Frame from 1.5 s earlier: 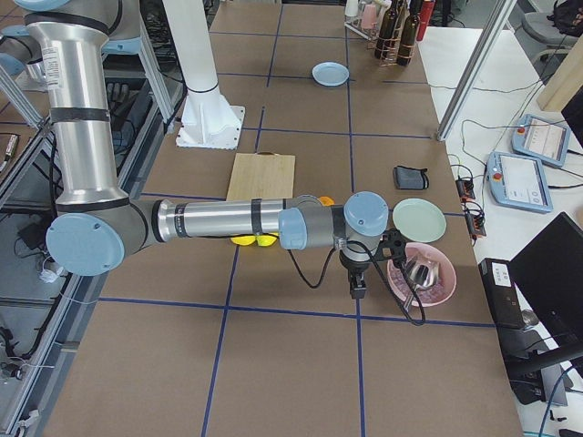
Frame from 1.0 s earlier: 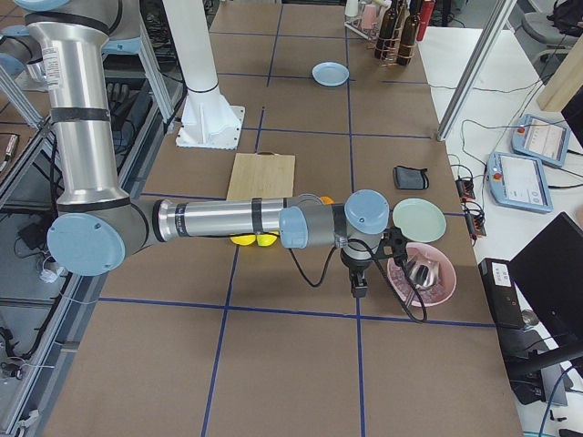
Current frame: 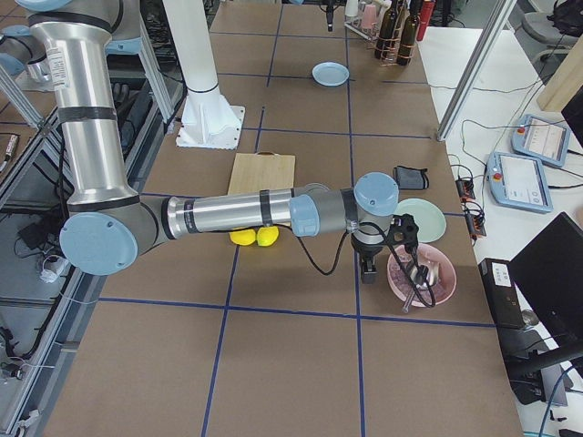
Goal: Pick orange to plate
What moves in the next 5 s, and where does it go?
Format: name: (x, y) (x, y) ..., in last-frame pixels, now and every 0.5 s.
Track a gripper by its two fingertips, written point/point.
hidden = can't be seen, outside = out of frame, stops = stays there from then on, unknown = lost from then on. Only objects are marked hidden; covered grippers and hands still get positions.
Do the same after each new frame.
light blue plate: (330, 74) (330, 74) (330, 74) (329, 74) (328, 74) (327, 74) (331, 73) (342, 78) (331, 105) (324, 118) (320, 126)
robot's left gripper: (329, 27)/(328, 34) (327, 46)/(328, 54) (325, 58)/(325, 66) (324, 63)/(325, 71) (324, 66)/(324, 69) (325, 64)/(325, 65) (331, 54)/(331, 54) (338, 66)/(338, 66) (321, 100)/(321, 100) (316, 112)/(316, 112) (314, 114)/(314, 114)
robot's right gripper: (362, 246)/(365, 277) (362, 244)/(365, 275) (362, 243)/(364, 274) (362, 242)/(365, 273) (363, 241)/(365, 272) (363, 240)/(365, 271) (364, 238)/(366, 269) (365, 234)/(368, 264) (362, 234)/(365, 264) (362, 229)/(364, 258) (357, 202)/(357, 229)

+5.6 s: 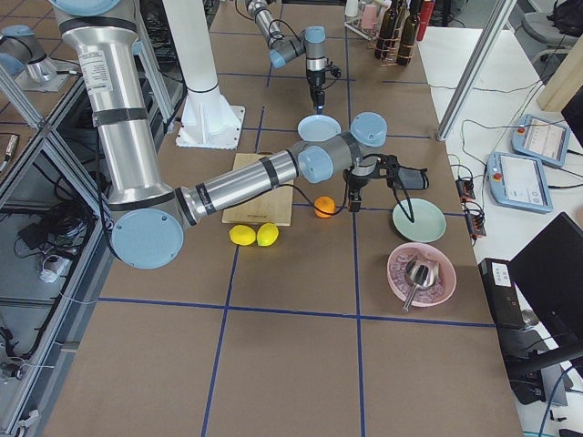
orange fruit: (324, 207) (324, 207) (324, 207) (324, 207) (324, 207) (324, 206) (324, 204) (325, 195) (329, 172) (330, 154) (327, 144)
robot's left gripper: (316, 108)/(320, 113) (325, 91)/(329, 98) (330, 75)/(333, 83) (330, 74)/(334, 82) (330, 74)/(334, 82) (330, 74)/(334, 82) (330, 73)/(334, 81) (330, 73)/(334, 81) (330, 68)/(333, 76) (337, 52)/(338, 62) (342, 39)/(341, 49)
robot's right gripper: (349, 181)/(350, 205) (342, 176)/(343, 197) (331, 182)/(333, 202) (327, 191)/(328, 210) (325, 197)/(327, 216) (323, 197)/(325, 216) (322, 198)/(324, 215) (324, 188)/(325, 202) (329, 155)/(330, 169) (330, 125)/(329, 137) (324, 120)/(322, 131)

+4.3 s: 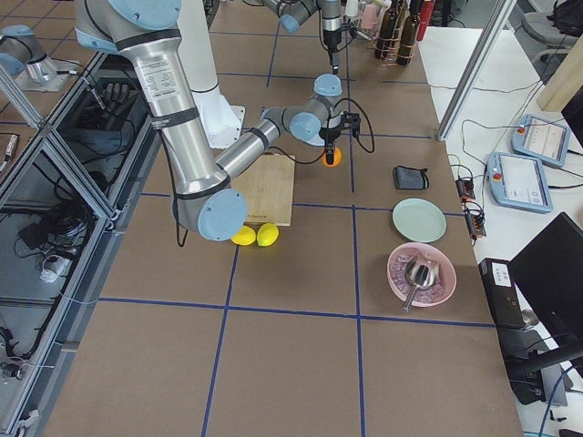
orange fruit: (332, 157) (328, 147) (325, 138) (322, 129) stops
robot's left gripper: (335, 58)/(336, 67) (340, 42)/(340, 53) (342, 36)/(341, 47) (342, 36)/(341, 47) (342, 36)/(341, 47) (344, 32)/(343, 43) (340, 13)/(337, 22) outside/(331, 0) outside stops
robot's right gripper: (330, 131)/(329, 145) (328, 120)/(326, 132) (320, 122)/(319, 133) (322, 123)/(320, 133) (324, 114)/(323, 127) (336, 104)/(335, 120) (345, 129)/(348, 147) (352, 177)/(360, 199) (350, 224)/(357, 252) (343, 245)/(348, 275) (339, 272)/(344, 304)

